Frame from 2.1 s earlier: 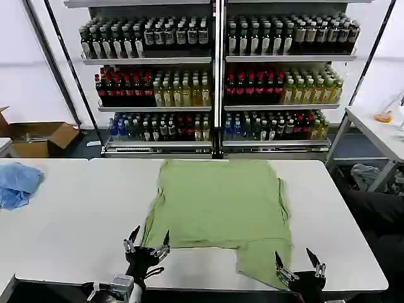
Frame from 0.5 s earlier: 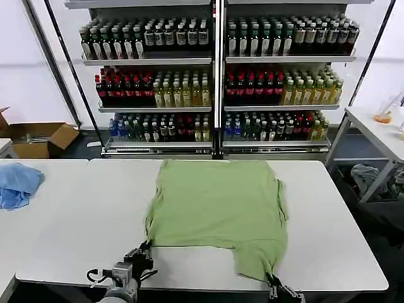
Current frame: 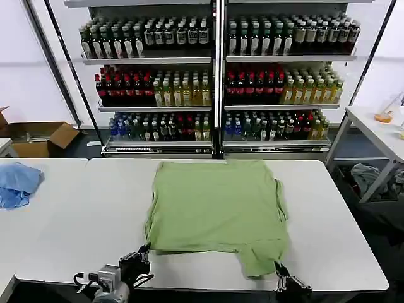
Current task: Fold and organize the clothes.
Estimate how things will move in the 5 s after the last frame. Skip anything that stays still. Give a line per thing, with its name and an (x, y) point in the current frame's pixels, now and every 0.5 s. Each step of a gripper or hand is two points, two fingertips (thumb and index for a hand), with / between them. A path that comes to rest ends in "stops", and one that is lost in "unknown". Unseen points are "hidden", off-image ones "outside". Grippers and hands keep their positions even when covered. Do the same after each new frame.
green polo shirt: (218, 211) (217, 203) (217, 196) (217, 195) (216, 195) (216, 194) (216, 194) (217, 194) (216, 203) (215, 211) (213, 225)
robot's left gripper: (149, 242)/(150, 242) (144, 226)/(144, 226) (146, 213)/(147, 213) (151, 204)/(152, 204) (143, 201)/(163, 203) (137, 209)/(158, 211) (150, 214)/(151, 214) (152, 215)/(153, 215) (151, 217)/(152, 217) (144, 230)/(145, 230) (121, 244)/(145, 247)
robot's right gripper: (280, 253)/(280, 253) (288, 228)/(288, 228) (287, 212)/(287, 212) (279, 204)/(279, 204) (260, 206)/(281, 201) (263, 216)/(285, 212) (270, 224)/(270, 224) (272, 222)/(272, 222) (276, 221)/(276, 221) (280, 241)/(280, 241) (271, 267)/(296, 261)

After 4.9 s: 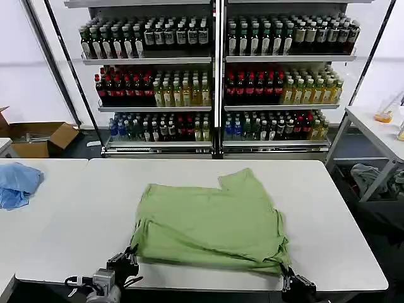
yellow drink bottle: (402, 133) (402, 133) (402, 132) (402, 131) (402, 131) (402, 131) (394, 121) (385, 108) (372, 97) (379, 103) (398, 124)
human hand: outside outside outside outside outside outside outside outside (386, 102)/(381, 107) (394, 109)/(389, 114) outside
robot's left gripper: (124, 242)/(148, 244) (118, 237)/(143, 240) (134, 211)/(157, 213) (148, 190)/(168, 192) (154, 176)/(172, 178) (152, 175)/(169, 177) (148, 181)/(166, 181) (156, 186)/(157, 186) (155, 183)/(155, 183) (151, 174)/(152, 174) (148, 171)/(148, 171)
robot's right gripper: (270, 268)/(295, 262) (275, 244)/(300, 239) (268, 209)/(291, 207) (254, 184)/(274, 183) (253, 172)/(271, 172) (250, 173)/(268, 173) (255, 180)/(256, 180) (254, 181)/(254, 181) (256, 177)/(256, 177) (259, 171)/(259, 171) (250, 171)/(269, 170)

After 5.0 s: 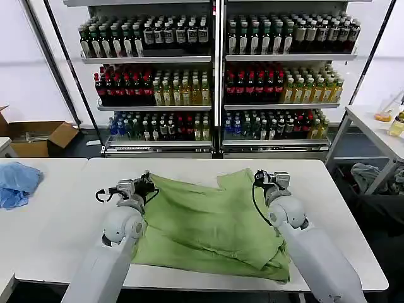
green polo shirt: (210, 225) (209, 225) (207, 225) (206, 225) (205, 224) (204, 227) (203, 234) (203, 242) stops
yellow drink bottle: (398, 124) (399, 127) (400, 130) (401, 131) (400, 131) (400, 131) (401, 132) (401, 132) (400, 131) (398, 130) (395, 127)
robot's left gripper: (148, 171)/(148, 171) (145, 172)/(146, 172) (145, 173)/(146, 173) (145, 173)/(145, 173) (142, 174)/(143, 174) (135, 177)/(136, 177) (134, 191)/(134, 191) (137, 212)/(137, 212) (128, 215)/(150, 220) (124, 222)/(146, 224) (137, 232)/(137, 232)
robot's right gripper: (250, 171)/(269, 170) (244, 169)/(262, 169) (246, 176)/(246, 176) (245, 177)/(245, 177) (248, 169)/(248, 169) (257, 172)/(257, 172) (262, 193)/(262, 193) (265, 217)/(265, 217) (255, 226)/(277, 224) stops

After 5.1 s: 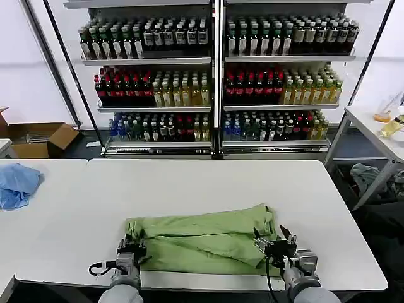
green polo shirt: (205, 242) (182, 238) (172, 236) (180, 235) (186, 236) (186, 239) (187, 239) (187, 239) (189, 238) (192, 238) (162, 223)
robot's left gripper: (137, 234)/(138, 234) (125, 228)/(126, 228) (96, 201)/(97, 201) (132, 192)/(133, 192) (181, 202)/(182, 202) (196, 211)/(214, 205) (176, 211)/(196, 207) (147, 218)/(169, 216) (156, 225)/(158, 224) (166, 225)/(166, 225) (139, 204)/(140, 204)
robot's right gripper: (255, 227)/(278, 225) (257, 226)/(279, 223) (256, 224)/(279, 221) (256, 223)/(279, 220) (257, 222)/(280, 220) (257, 223)/(280, 220) (257, 220)/(280, 218) stops

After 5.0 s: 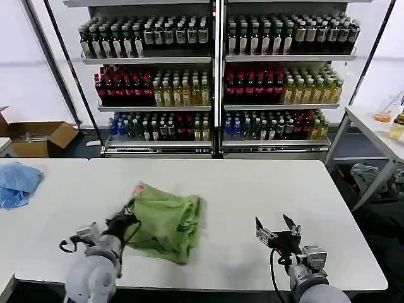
green polo shirt: (162, 223) (92, 205) (118, 215) (170, 215) (185, 215) (186, 215) (186, 215) (186, 215) (196, 211) (211, 205) (215, 205)
yellow drink bottle: (398, 126) (398, 126) (398, 126) (398, 125) (398, 124) (387, 113) (388, 109) hidden hidden hidden (397, 124)
robot's left gripper: (139, 204)/(140, 204) (87, 175)/(87, 175) (136, 193)/(136, 193) (204, 209)/(205, 209) (217, 196)/(238, 200) (196, 180)/(218, 182) (155, 182)/(179, 182) (144, 186)/(168, 185) (141, 186)/(165, 185) (143, 186)/(167, 185) (150, 188)/(173, 188)
robot's right gripper: (258, 218)/(281, 215) (256, 218)/(280, 215) (257, 220)/(281, 218) (259, 219)/(283, 217) (258, 218)/(282, 216) (252, 210)/(274, 208) (226, 203)/(245, 205) (221, 200)/(221, 200) (224, 196)/(224, 196) (235, 186)/(252, 186) (251, 183)/(271, 180)

